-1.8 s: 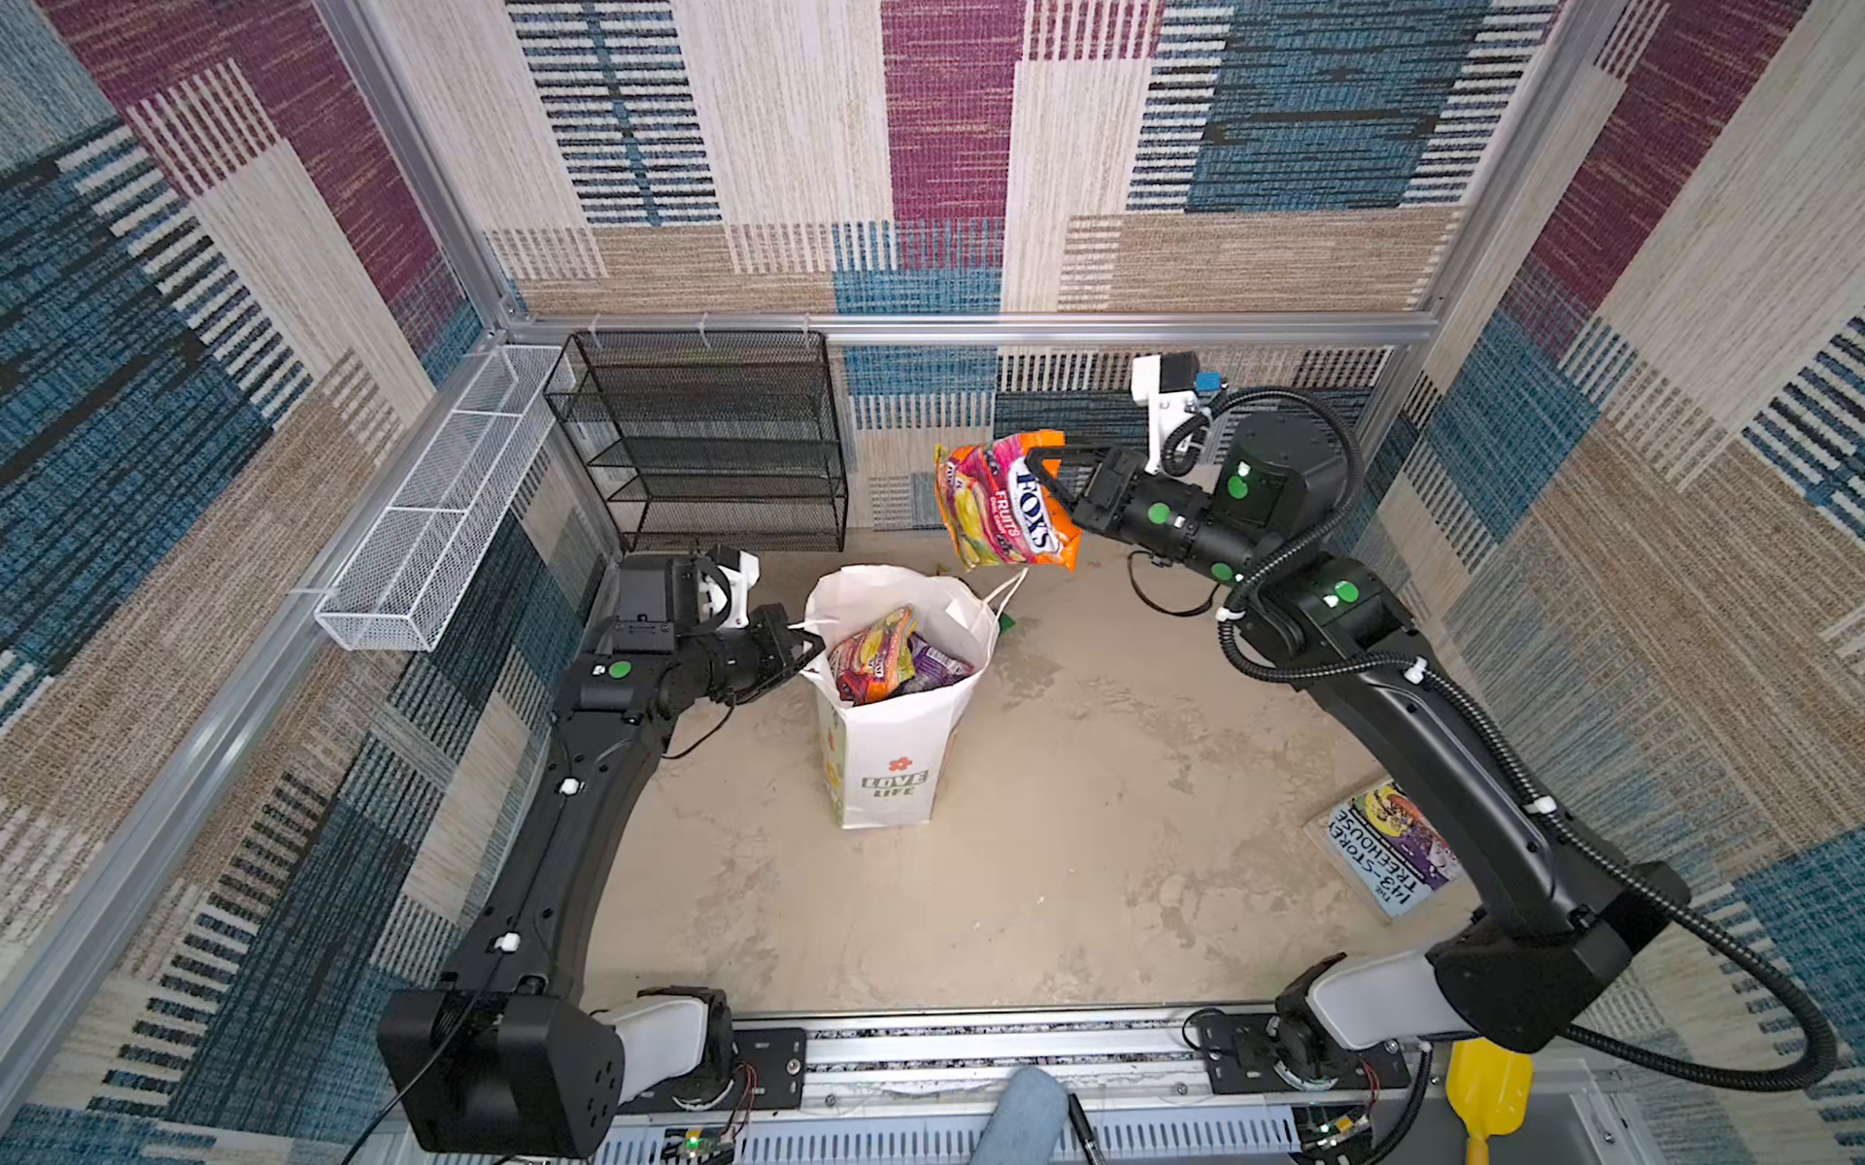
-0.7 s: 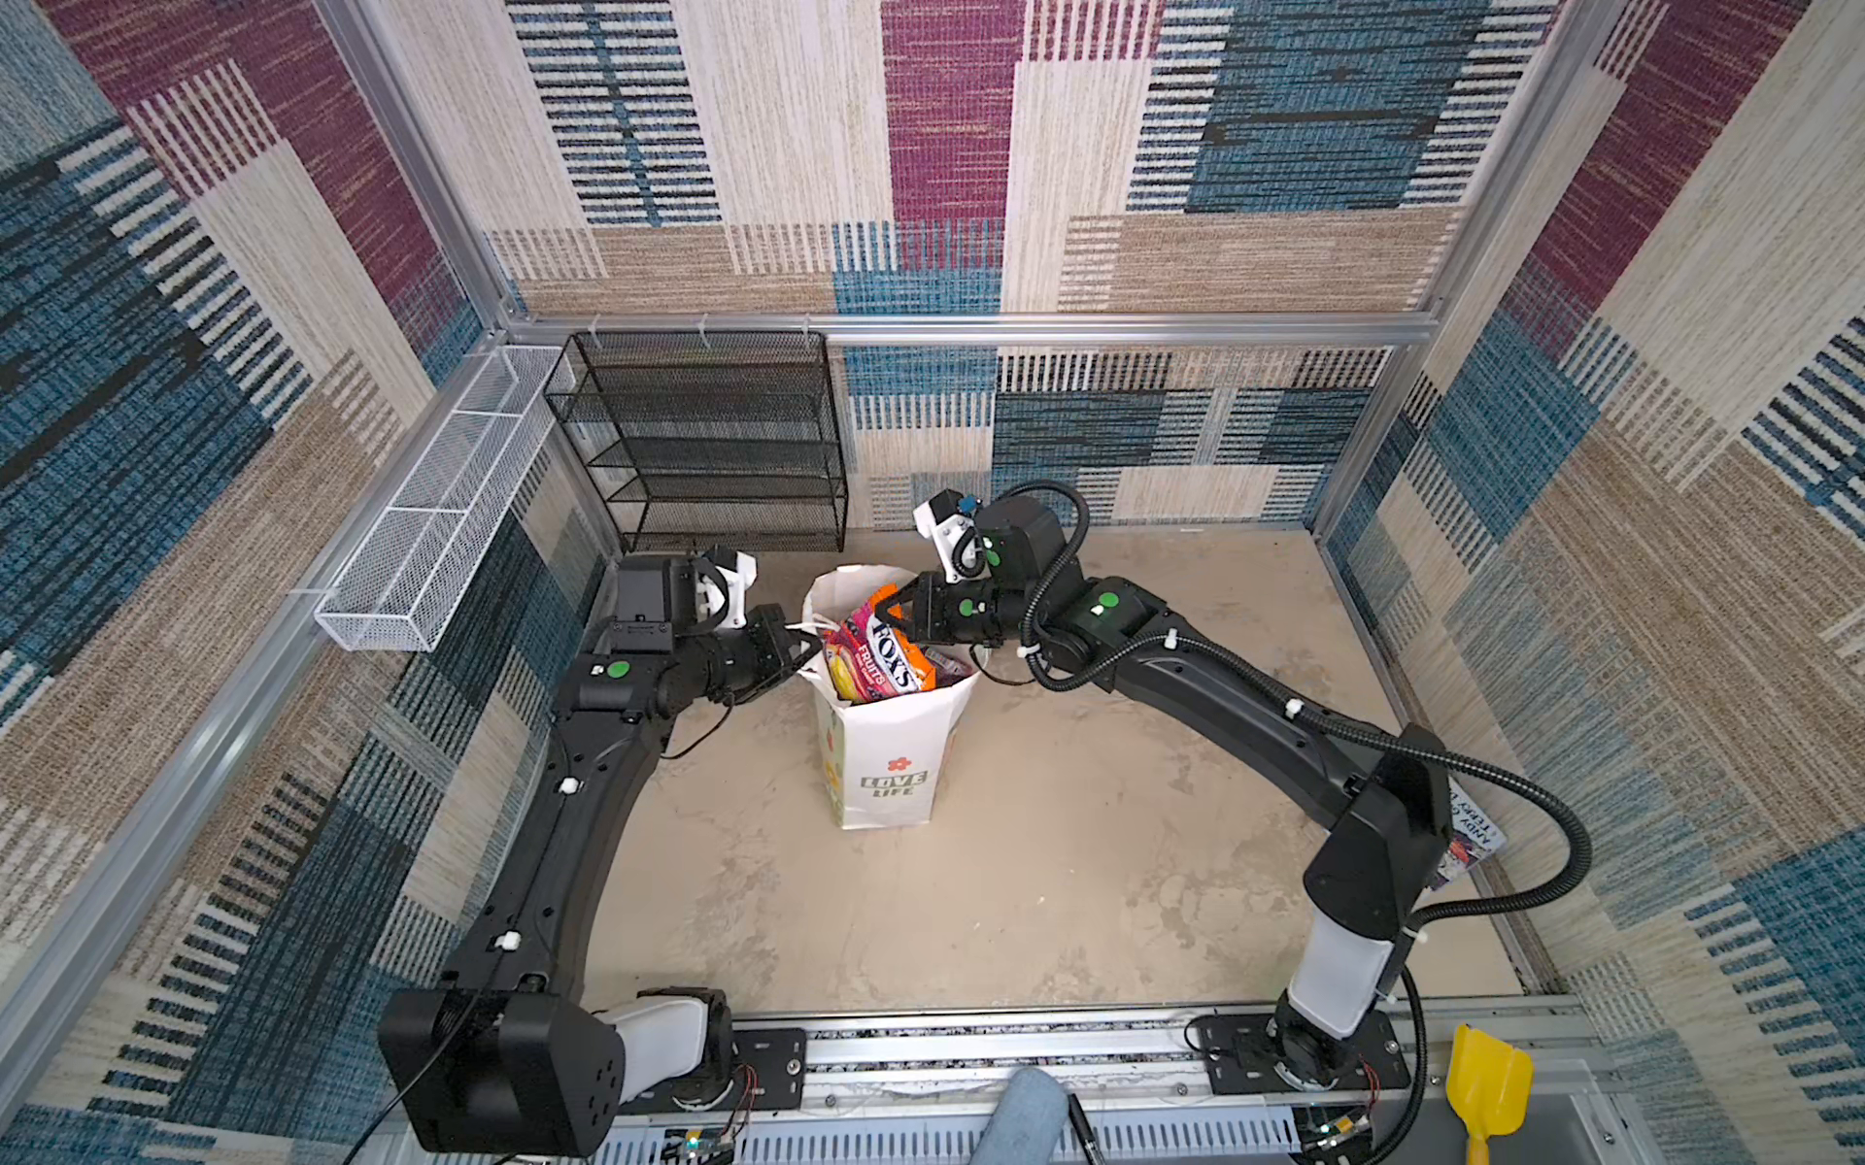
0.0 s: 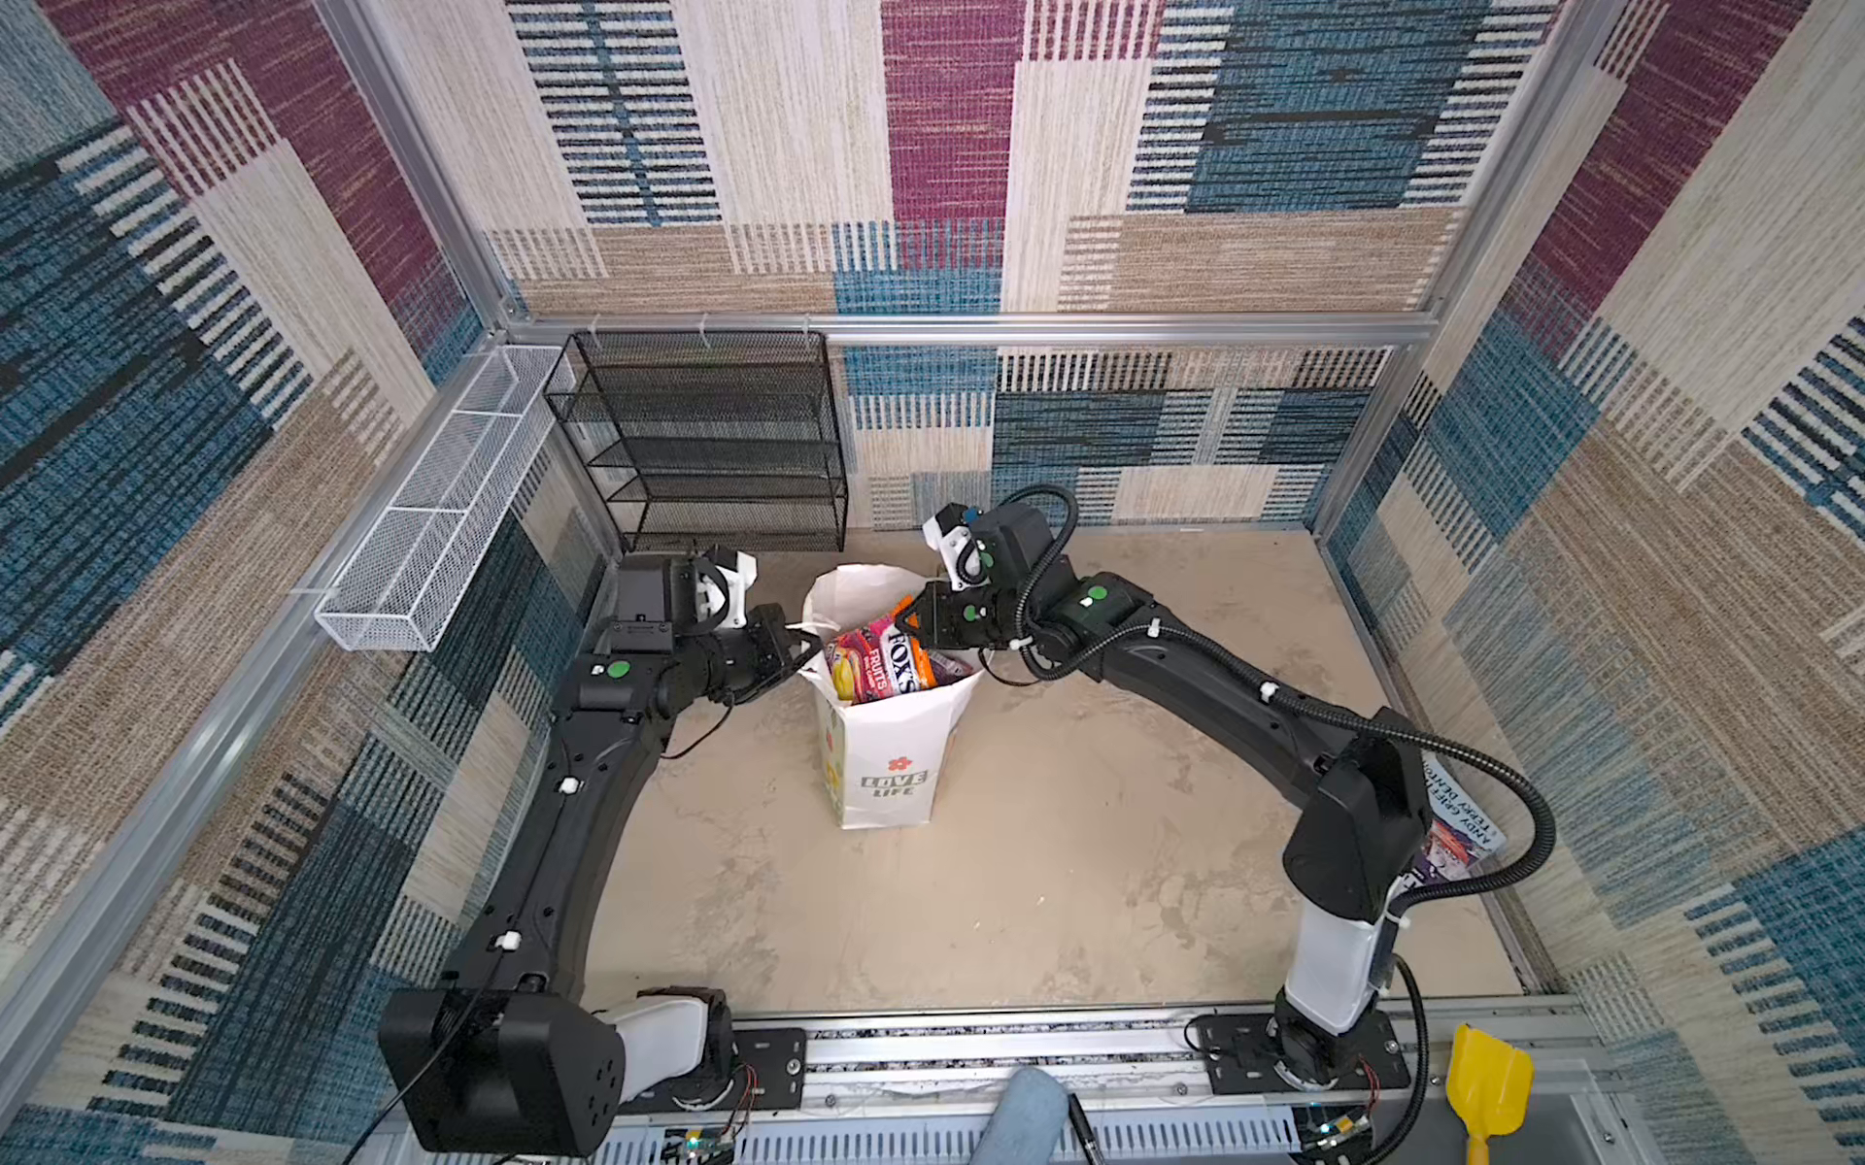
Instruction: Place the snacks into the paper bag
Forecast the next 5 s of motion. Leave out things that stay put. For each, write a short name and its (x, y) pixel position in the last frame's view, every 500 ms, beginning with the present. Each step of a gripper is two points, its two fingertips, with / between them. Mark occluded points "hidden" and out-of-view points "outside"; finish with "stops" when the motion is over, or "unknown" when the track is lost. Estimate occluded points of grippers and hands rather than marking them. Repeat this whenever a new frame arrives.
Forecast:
robot's right gripper: (897, 620)/(901, 620) (908, 594)/(926, 594) (895, 573)/(918, 570) (867, 635)/(887, 631) (881, 622)/(914, 619) (956, 524)/(1009, 523) (1086, 543)/(1130, 571) (1042, 614)/(1072, 639) (995, 616)/(1015, 632) (992, 634)/(993, 635) (1010, 583)/(1011, 583)

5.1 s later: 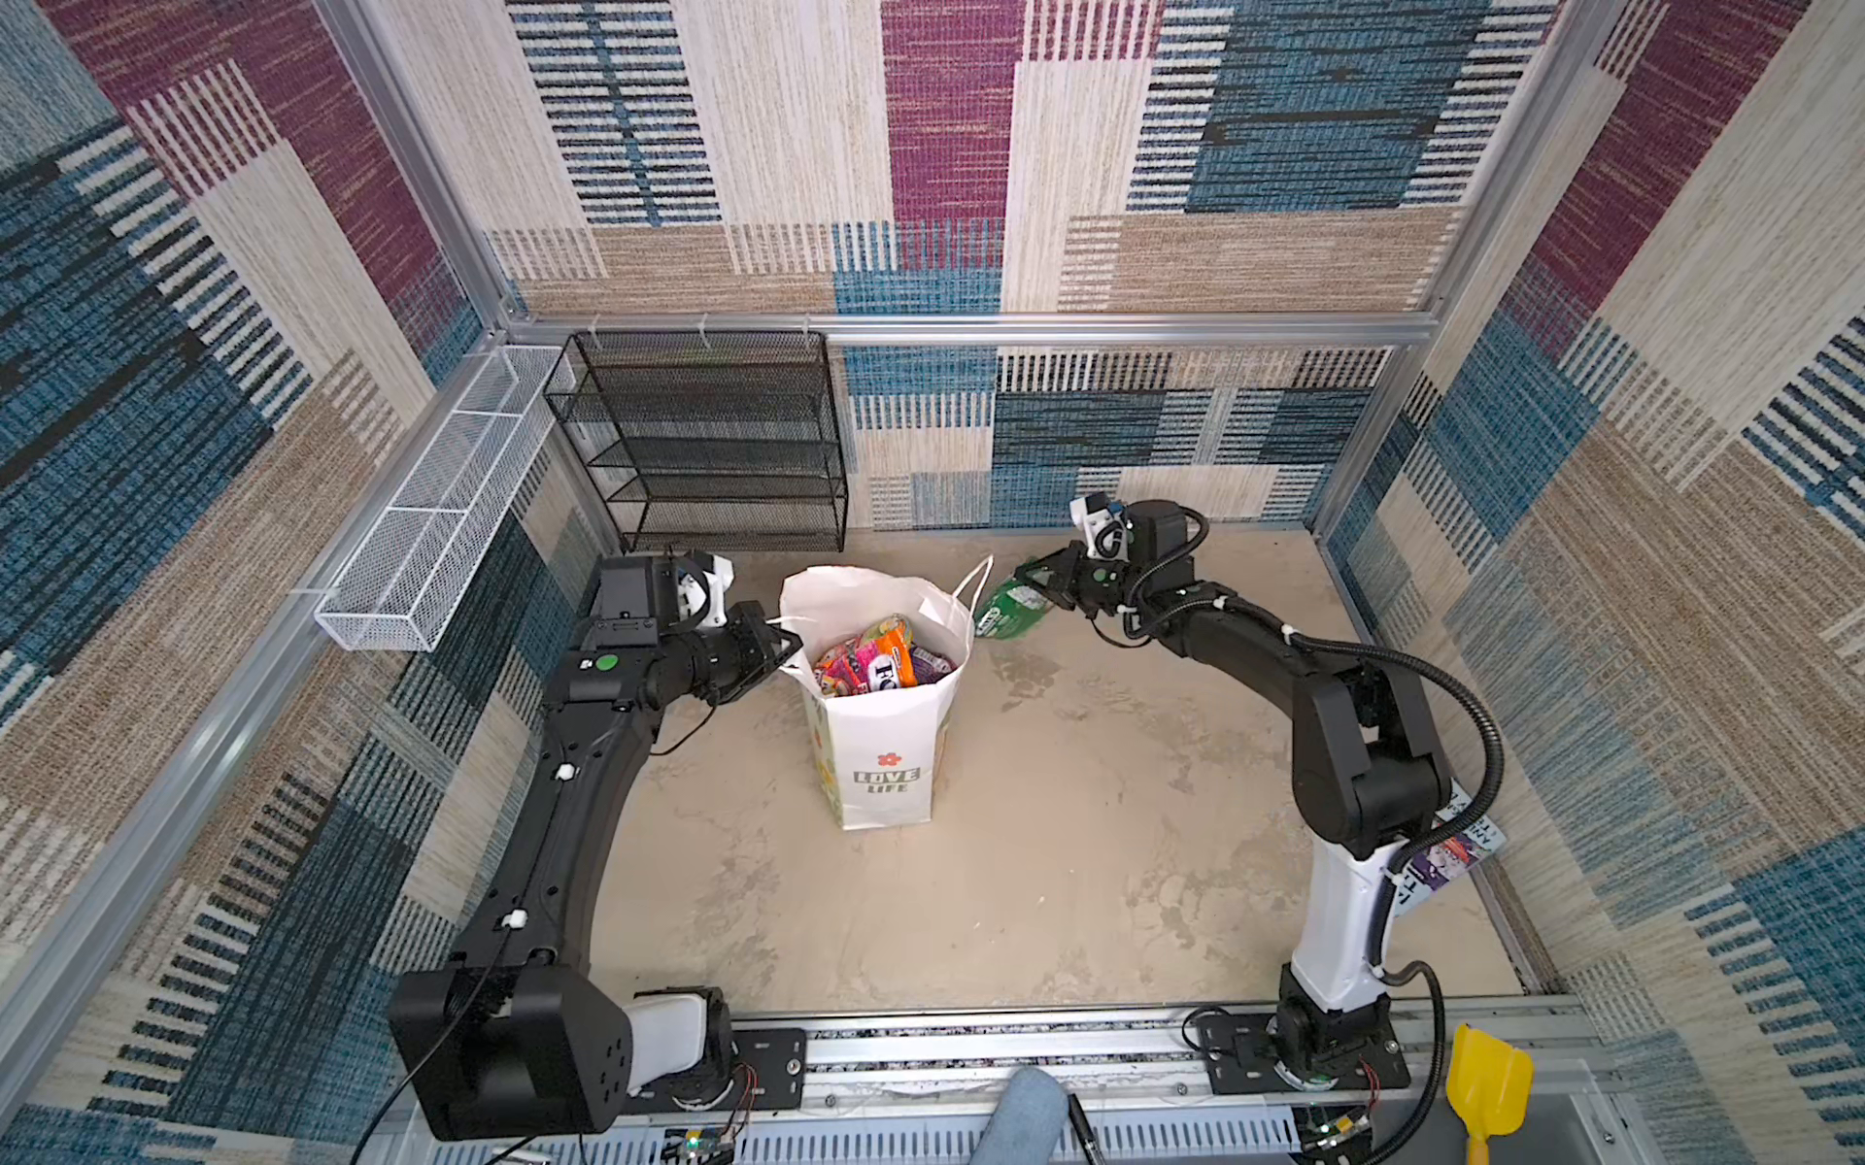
green candy packet: (1011, 606) (1043, 518) (965, 457) (888, 523) (842, 566) (866, 609) (871, 624) (867, 640) (859, 655) stops
robot's right gripper: (1018, 570)/(1018, 571) (1052, 481)/(1053, 482) (986, 391)/(987, 391) (885, 476)/(886, 476) (847, 521)/(848, 521) (862, 580)/(863, 581) (880, 623)/(881, 623) (878, 654)/(886, 650) (856, 624)/(903, 608) (859, 638)/(896, 630) (856, 629)/(858, 628)

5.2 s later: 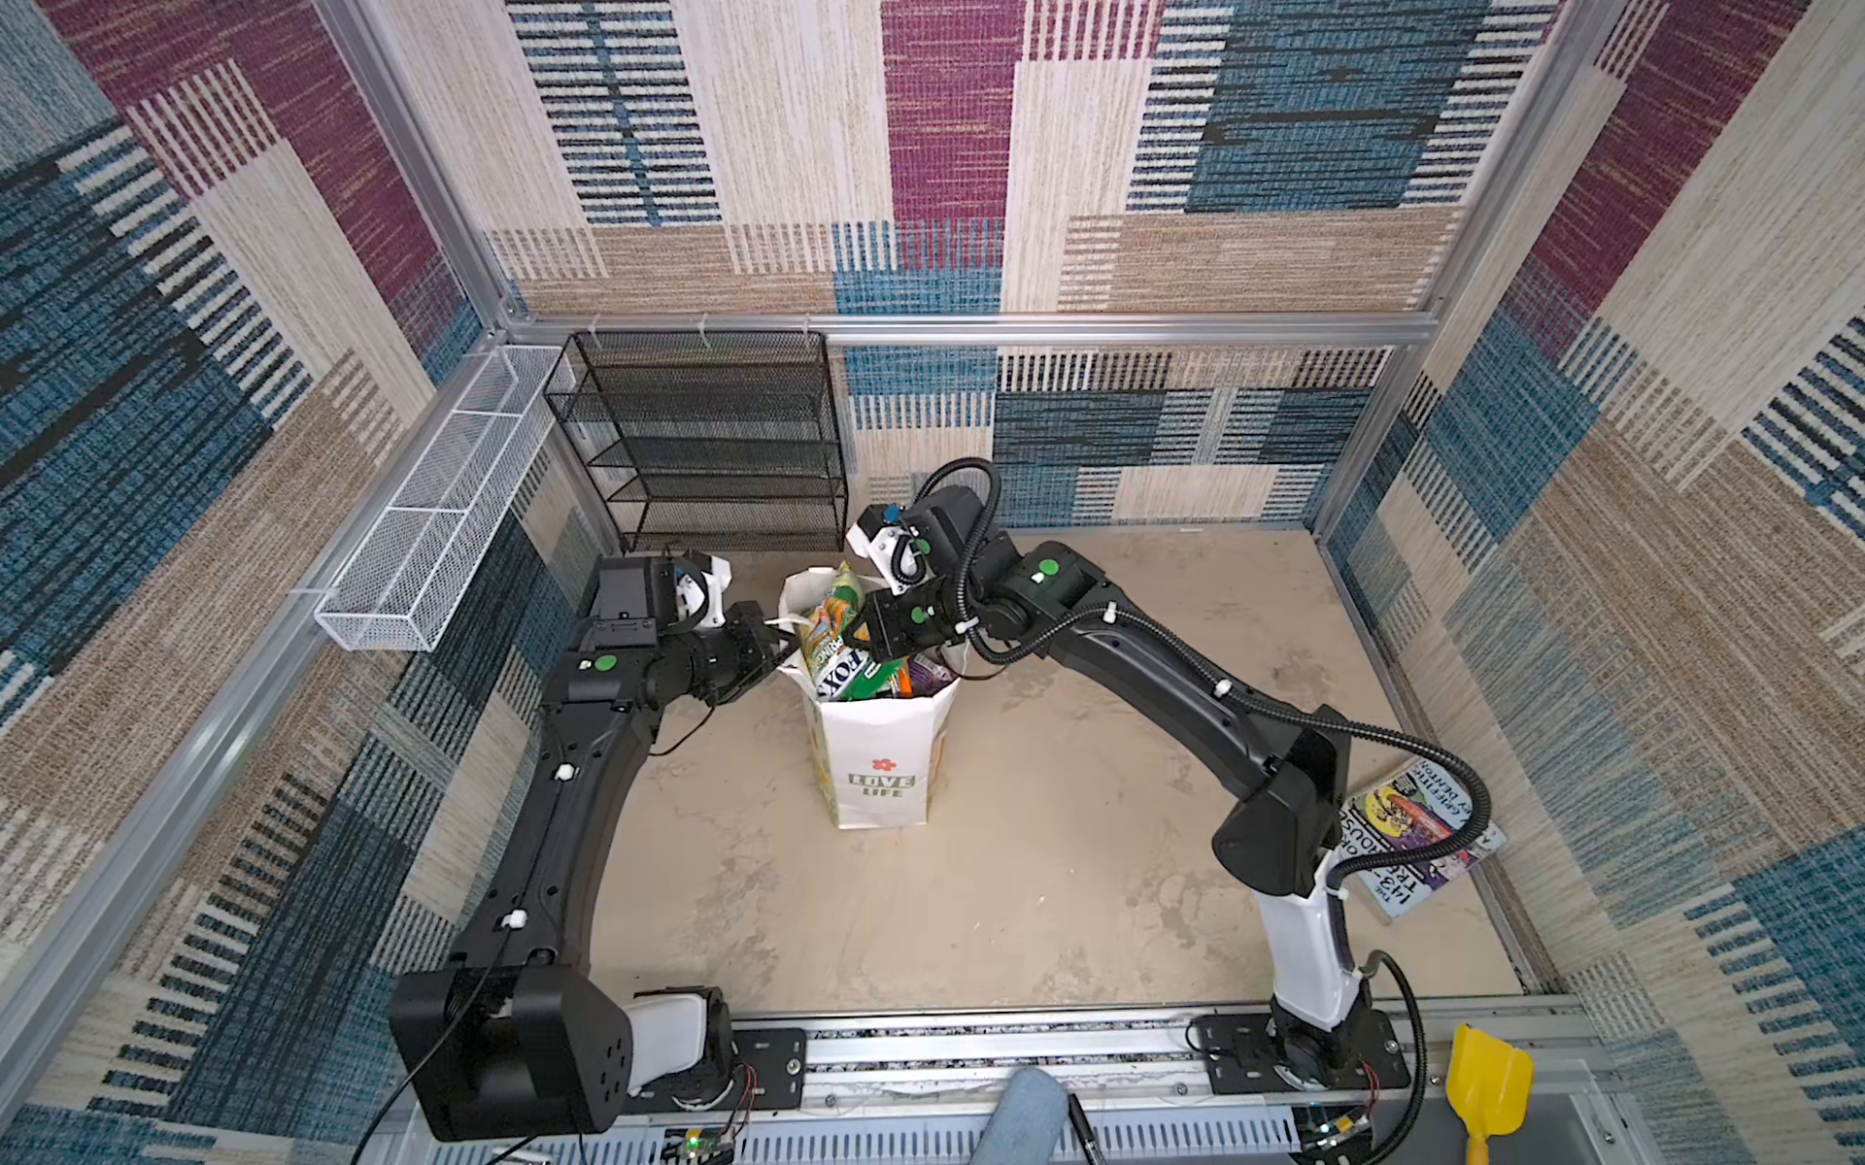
orange Fox's candy packet: (877, 690) (877, 696) (877, 691) (874, 682) (865, 683) (844, 697) (822, 711) (827, 709) (903, 676) (906, 680) (894, 691)
green candy packet: (845, 644) (838, 662) (841, 667) (840, 660) (829, 660) (805, 675) (781, 690) (786, 688) (867, 651) stops
white paper bag: (871, 696) (871, 696) (873, 696) (873, 694) (865, 702) (844, 718) (823, 728) (829, 726) (901, 696) stops
robot's left gripper: (798, 642)/(799, 641) (797, 642)/(798, 641) (798, 642)/(799, 641) (795, 643)/(802, 638) (770, 642)/(800, 621) (738, 647)/(775, 625) (742, 643)/(776, 622) (742, 642)/(776, 621) (806, 606)/(842, 584) (821, 628)/(875, 600) (807, 637)/(857, 609)
robot's right gripper: (845, 638)/(847, 637) (841, 650)/(844, 649) (833, 663)/(856, 654) (865, 566)/(920, 550) (984, 542)/(1043, 543) (963, 589)/(1007, 590) (923, 637)/(958, 634) (900, 615)/(902, 615) (960, 561)/(960, 561) (988, 604)/(989, 604) (979, 603)/(980, 603)

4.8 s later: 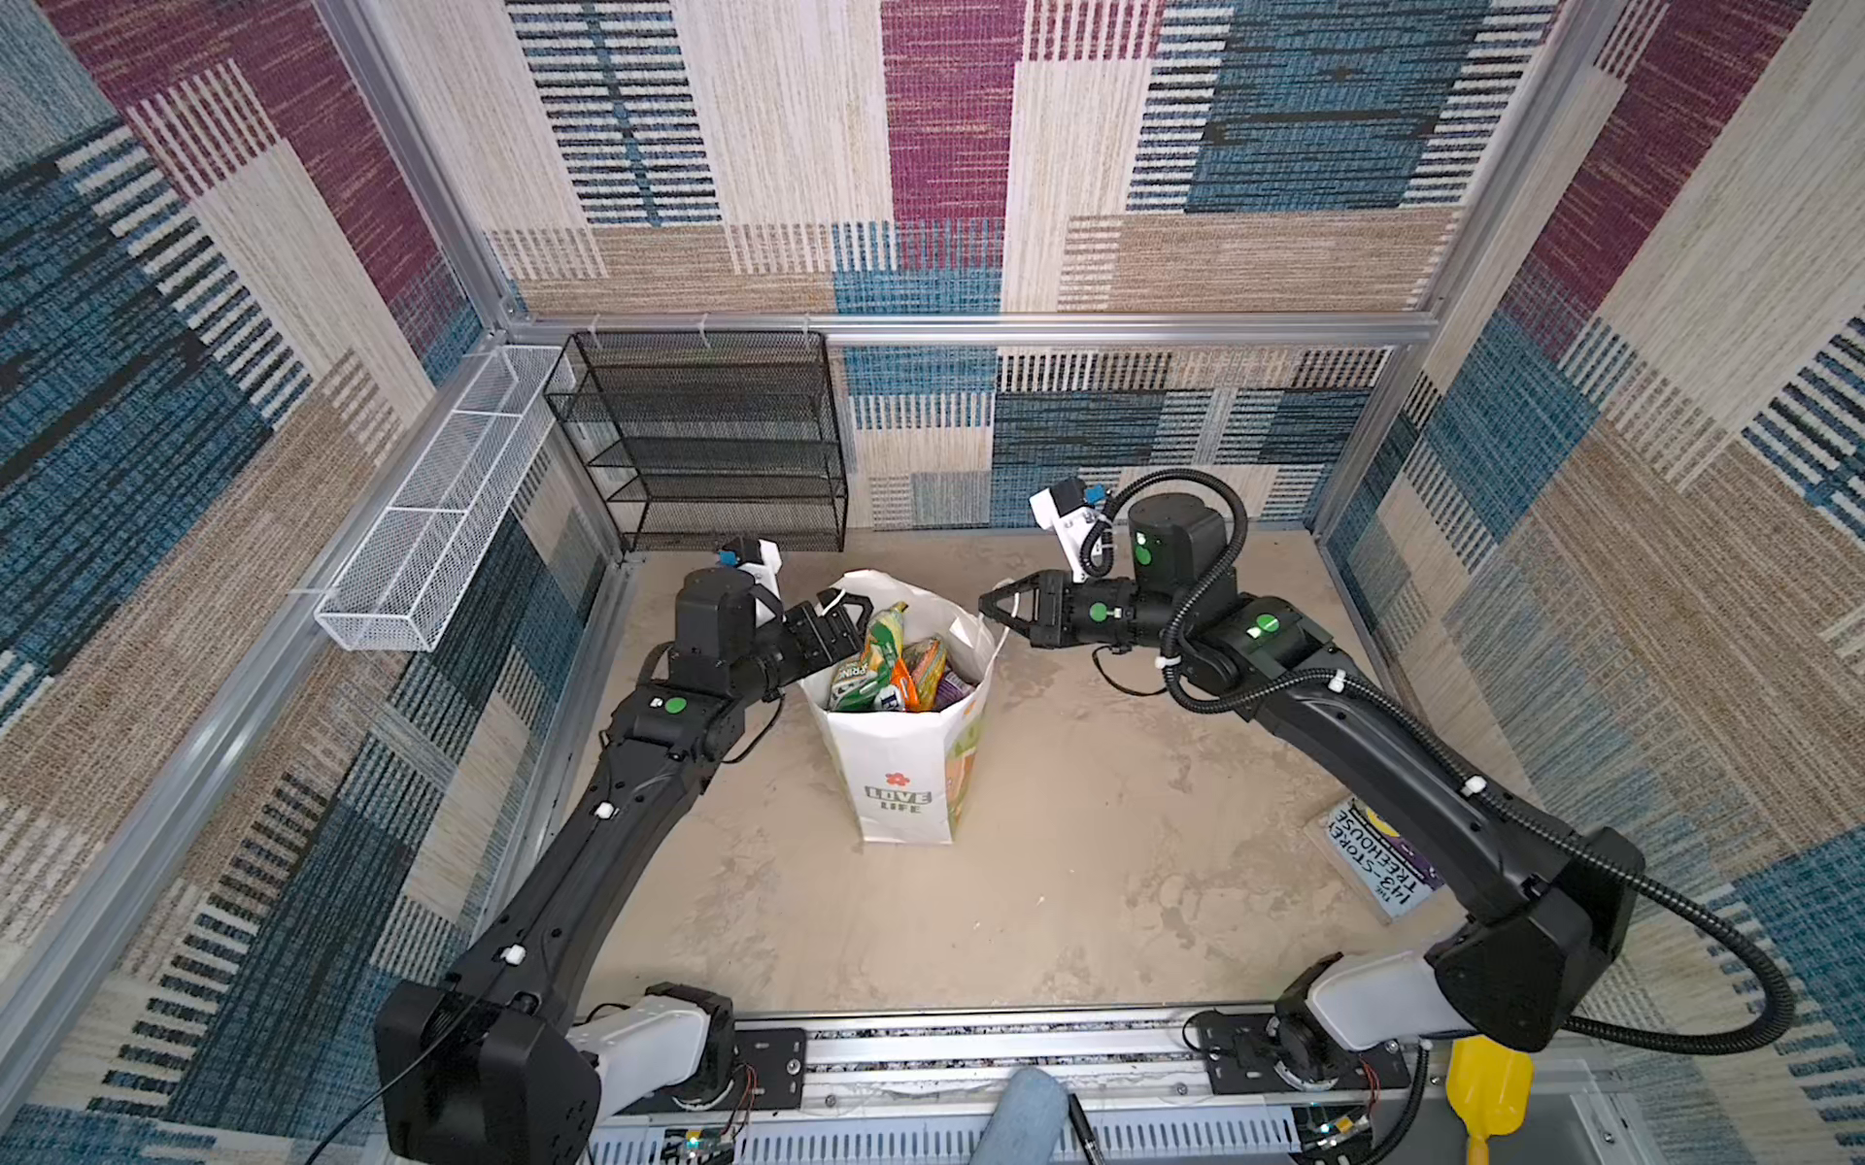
orange Fox's candy packet: (898, 687) (891, 694) (889, 694) (887, 693) (886, 693) (897, 680) (952, 611) (945, 649) (948, 662) stops
green candy packet: (868, 664) (861, 666) (862, 667) (860, 665) (860, 664) (871, 653) (920, 590) (918, 622) (919, 636) stops
white paper bag: (900, 708) (896, 710) (895, 709) (892, 708) (892, 708) (903, 702) (961, 642) (956, 669) (957, 679) stops
robot's left gripper: (813, 631)/(869, 604) (806, 641)/(853, 611) (804, 649)/(863, 626) (783, 615)/(837, 597) (765, 616)/(802, 605) (805, 587)/(808, 586) (840, 536)/(842, 535) (867, 567)/(869, 566) (866, 586)/(886, 576) (789, 571)/(850, 541) (670, 707)/(731, 648)
robot's right gripper: (981, 603)/(982, 603) (978, 604)/(979, 604) (973, 602)/(974, 602) (976, 603)/(977, 603) (978, 605)/(979, 605) (990, 584)/(991, 584) (1000, 505)/(1001, 505) (1037, 550)/(1038, 550) (1041, 566)/(1059, 572) (1106, 519)/(1153, 537) (1231, 544)/(1285, 584)

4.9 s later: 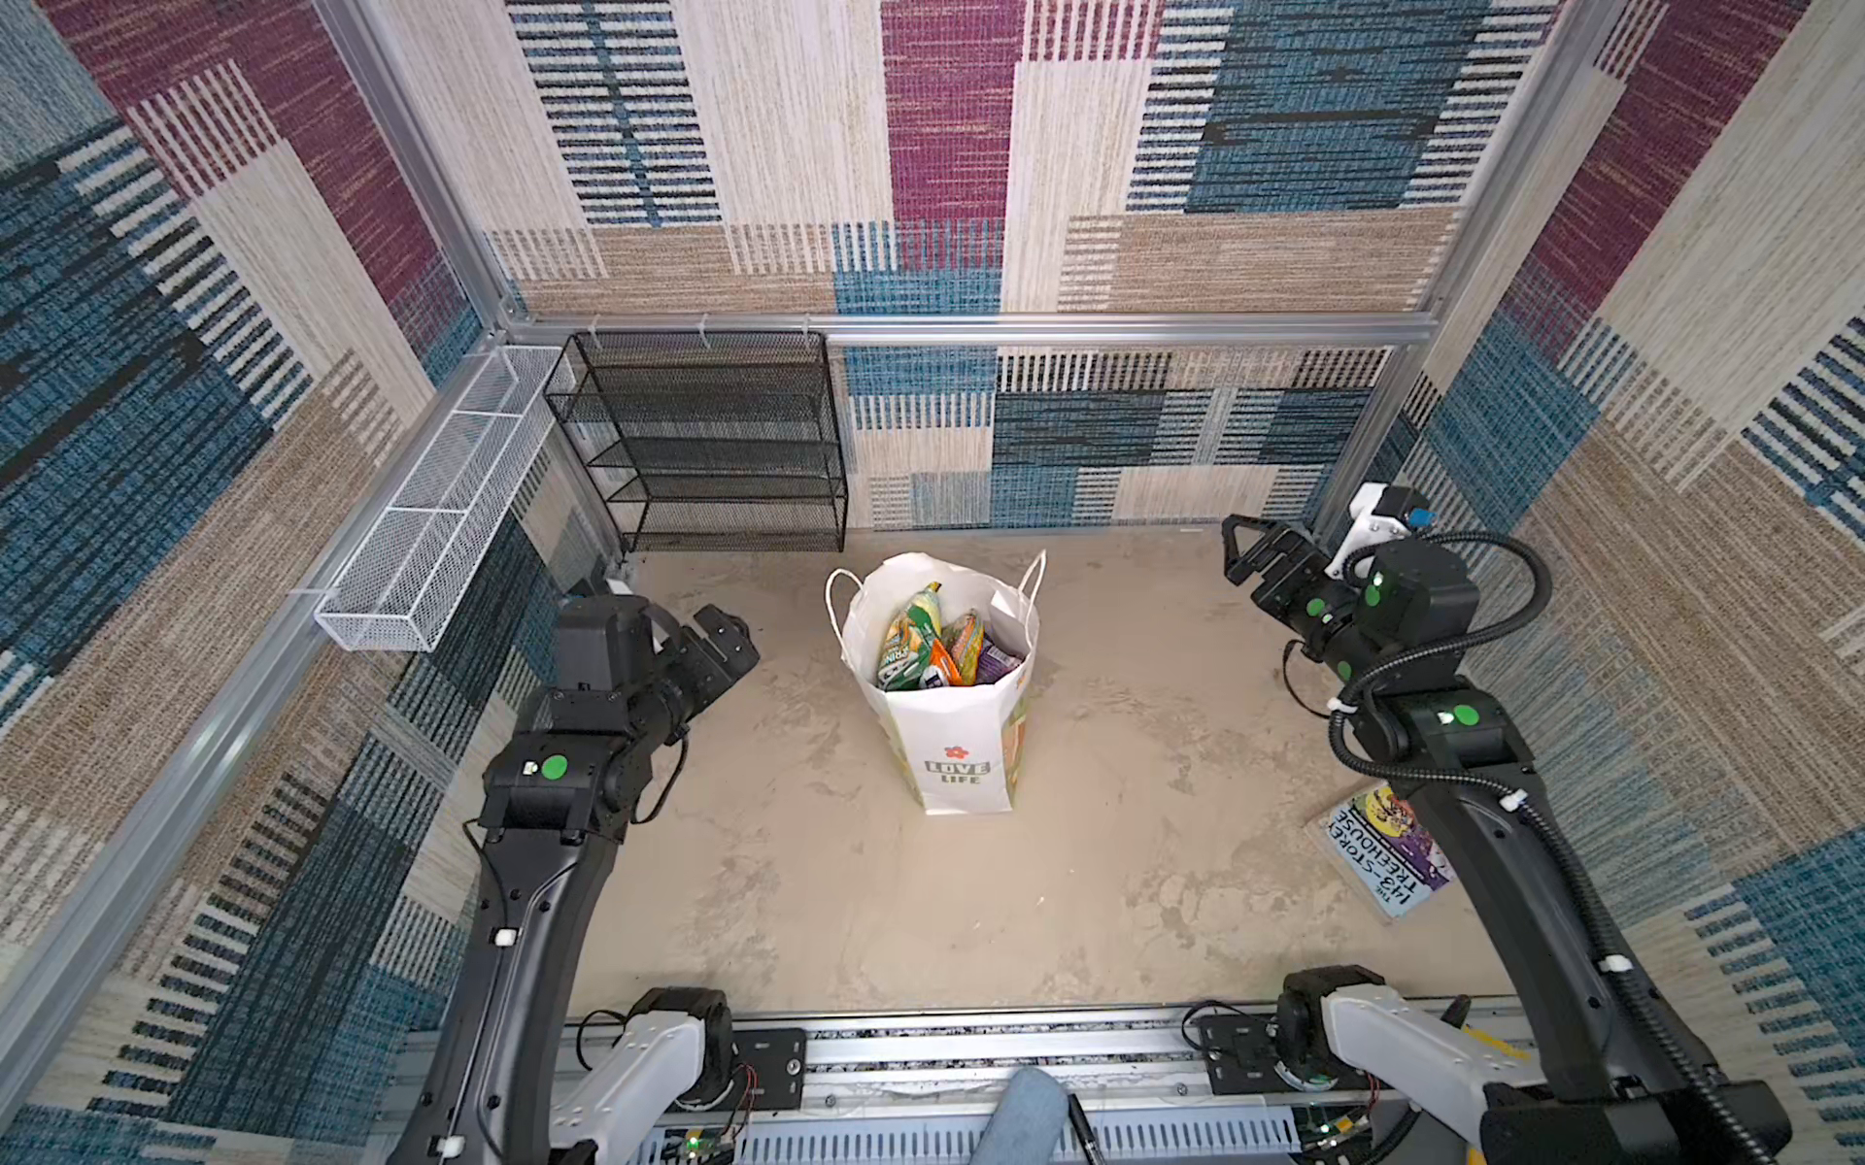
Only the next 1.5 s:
robot's left gripper: (677, 680)/(741, 624) (643, 763)/(708, 713) (668, 728)/(741, 709) (676, 716)/(748, 702)
robot's right gripper: (1227, 521)/(1282, 561) (1229, 619)/(1299, 644) (1201, 654)/(1278, 655) (1197, 686)/(1272, 682)

